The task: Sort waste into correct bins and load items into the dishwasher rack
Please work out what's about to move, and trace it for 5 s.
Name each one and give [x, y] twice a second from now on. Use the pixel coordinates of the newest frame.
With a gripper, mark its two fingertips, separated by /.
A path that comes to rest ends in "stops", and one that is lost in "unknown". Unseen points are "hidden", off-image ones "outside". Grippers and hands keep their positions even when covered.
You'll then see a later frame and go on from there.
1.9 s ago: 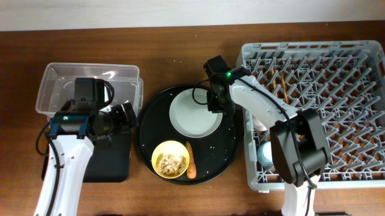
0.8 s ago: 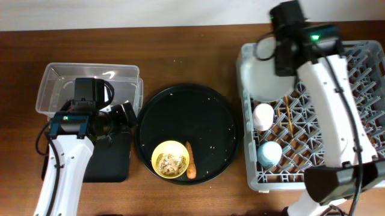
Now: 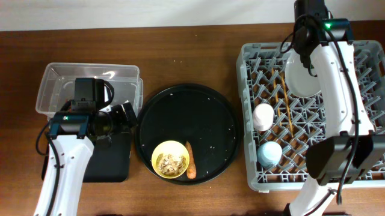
pale grey plate: [305, 73] [310, 76] [314, 79] [313, 80] stops
robot's left gripper: [103, 129]/[132, 117] [103, 129]/[132, 117] [103, 129]/[132, 117] [103, 129]/[132, 117] [103, 129]/[132, 118] [103, 125]/[133, 113] [155, 136]/[167, 136] [170, 143]/[186, 146] [179, 154]/[188, 156] [184, 160]/[192, 163] [185, 162]/[186, 162]
robot's right gripper: [335, 55]/[335, 55] [333, 54]/[333, 54] [351, 58]/[351, 58] [325, 66]/[353, 56] [267, 70]/[300, 66] [285, 112]/[321, 114] [273, 136]/[307, 141] [267, 131]/[299, 137] stops

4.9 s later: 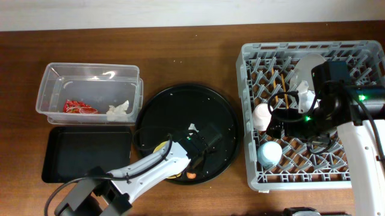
yellow bowl: [170, 160] [145, 145] [119, 134] [96, 138] [78, 137] [80, 136] [88, 133] [108, 110] [173, 91] [191, 95] [194, 97]
rice and food scraps: hidden hidden [119, 139] [94, 149] [84, 161] stops
robot's left gripper: [183, 161]/[188, 163] [178, 154]/[178, 154] [132, 126]/[132, 126] [95, 134]/[95, 134] [75, 135]/[75, 135] [76, 135]/[76, 135] [77, 134]/[77, 134] [98, 120]/[98, 120] [201, 88]/[201, 88] [207, 99]/[207, 99] [185, 112]/[204, 116]

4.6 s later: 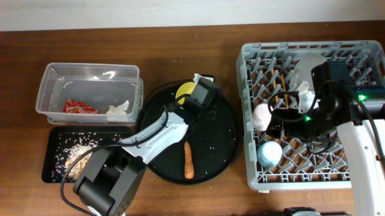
yellow bowl: [192, 97] [194, 97] [196, 98] [197, 98] [197, 98] [197, 98] [197, 98] [197, 98] [197, 98] [196, 98] [201, 96]
orange carrot: [188, 160] [188, 160] [188, 160] [160, 153] [113, 140] [90, 153] [87, 157] stops
robot's left gripper: [206, 100]/[208, 100] [181, 126]/[200, 131] [179, 166]/[198, 172] [183, 171]/[190, 173] [119, 135]/[126, 132] [91, 163]/[96, 158] [95, 143]/[111, 125] [97, 137]/[117, 118] stops
robot's right gripper: [267, 131]/[299, 138] [267, 131]/[299, 138] [267, 131]/[299, 138] [267, 131]/[299, 138] [267, 131]/[299, 138] [267, 131]/[299, 138] [267, 131]/[299, 138] [260, 112]/[289, 118] [191, 103]/[203, 100] [179, 102]/[189, 96] [184, 112]/[194, 107]

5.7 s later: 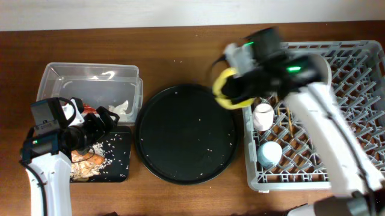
yellow bowl: [233, 89] [286, 85] [305, 109] [292, 108] [301, 113] [304, 128] stops
robot's right gripper: [220, 92]/[220, 92] [289, 79]/[289, 79] [313, 100]/[313, 100] [303, 100]/[303, 100] [307, 103]/[307, 103] [335, 101]/[338, 116] [269, 89]/[296, 87] [263, 92]/[294, 86] [275, 91]/[312, 84] [307, 138]/[356, 131] [266, 131]/[300, 122]

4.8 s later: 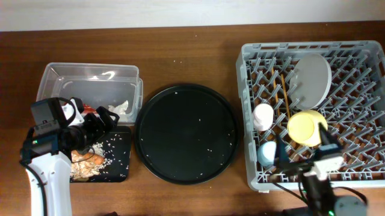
robot's left gripper: [97, 137]/[117, 117] [97, 137]/[117, 118] [97, 137]/[117, 118] [97, 137]/[117, 118] [95, 138]/[116, 120] [108, 149]/[134, 141] [107, 135]/[135, 133] [99, 136]/[132, 137] [98, 136]/[131, 137] stops
robot's right gripper: [278, 134]/[317, 125] [266, 133]/[297, 128] [278, 129]/[309, 131] stops

